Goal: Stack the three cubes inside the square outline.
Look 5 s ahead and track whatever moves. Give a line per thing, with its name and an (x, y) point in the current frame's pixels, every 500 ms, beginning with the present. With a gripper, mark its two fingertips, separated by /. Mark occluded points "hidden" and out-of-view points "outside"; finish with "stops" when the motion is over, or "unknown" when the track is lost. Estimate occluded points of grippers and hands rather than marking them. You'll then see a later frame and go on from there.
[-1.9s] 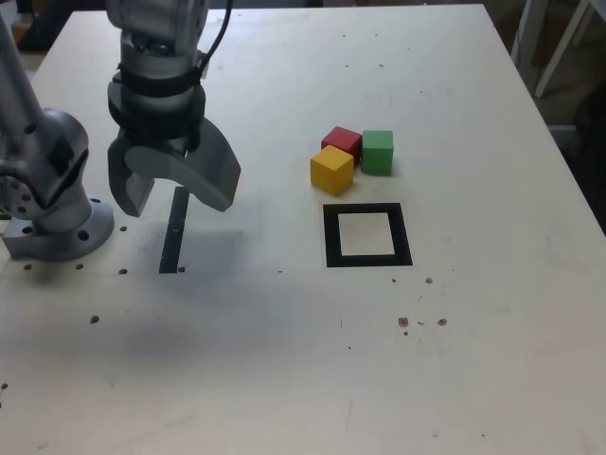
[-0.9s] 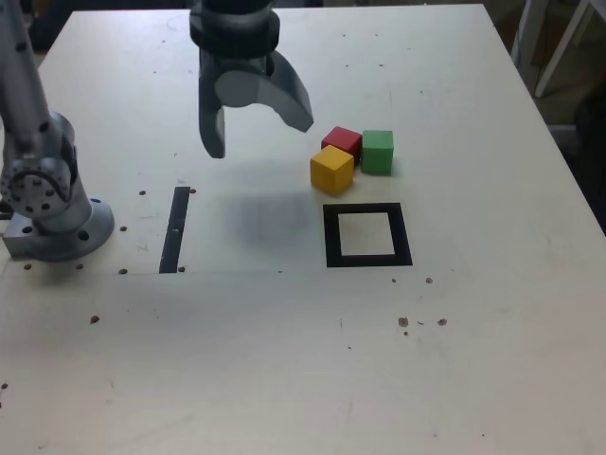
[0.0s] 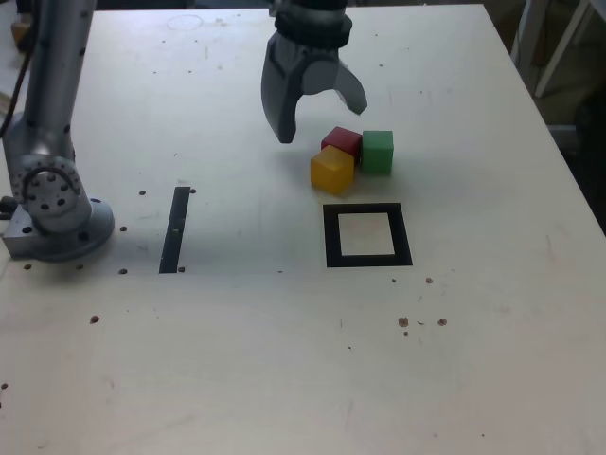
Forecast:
red cube: (342, 149) (342, 149) (342, 149) (340, 151) (335, 146) (330, 141) (338, 128) (354, 156) (362, 196) (362, 218) (362, 225)
yellow cube: (332, 170) (332, 170) (332, 170) (330, 171) (324, 174) (318, 178) stops
gripper: (348, 133)/(285, 133) (347, 142)/(291, 141) (348, 150)/(295, 148) (351, 159)/(304, 157) (332, 163)/(310, 162) (329, 150)/(307, 150) (339, 127)/(314, 126) (365, 155)/(337, 151) (373, 193)/(345, 189) (371, 216)/(344, 212) (403, 225)/(345, 217)

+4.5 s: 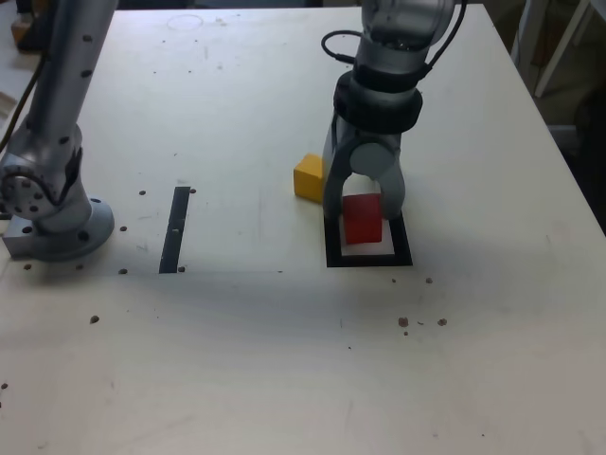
yellow cube: (314, 178) (314, 178) (312, 177) (312, 177) (312, 177) (312, 177) (309, 178) (304, 178) (315, 156) (337, 159) (356, 183)
gripper: (371, 216)/(344, 212) (403, 225)/(345, 217) (416, 218)/(339, 208) (389, 163)/(309, 148) (357, 178)/(285, 149) (338, 200)/(282, 176) (314, 196)/(291, 187) (312, 194)/(289, 185) (327, 167)/(302, 159) (349, 181)/(321, 173) (367, 203)/(340, 196)

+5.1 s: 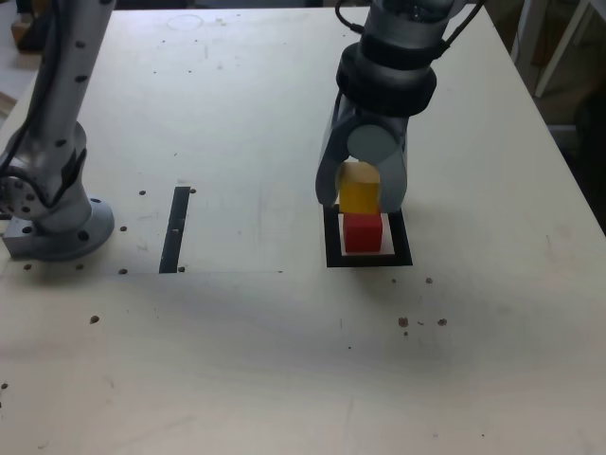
yellow cube: (360, 188) (360, 194) (366, 202) stops
green cube: hidden hidden hidden (380, 156) (380, 156) (380, 156) (380, 156) (378, 156) (374, 152) (369, 139) (371, 125)
gripper: (369, 206)/(342, 199) (369, 214)/(341, 206) (420, 228)/(341, 205) (414, 209)/(332, 185) (400, 149)/(321, 135) (412, 150)/(342, 141) (405, 167)/(352, 158) (382, 163)/(359, 159) (382, 163)/(360, 159) (379, 160)/(357, 156) (389, 120)/(363, 116)

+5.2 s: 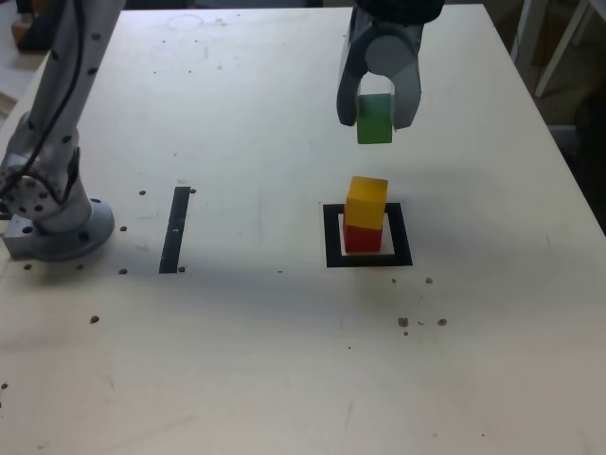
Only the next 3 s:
green cube: (374, 118) (364, 142) (358, 163) (369, 171) stops
gripper: (389, 125)/(362, 120) (380, 155)/(351, 147) (374, 172)/(345, 163) (437, 189)/(349, 163) (426, 157)/(336, 133) (332, 140)/(243, 121) (256, 183)/(172, 165)

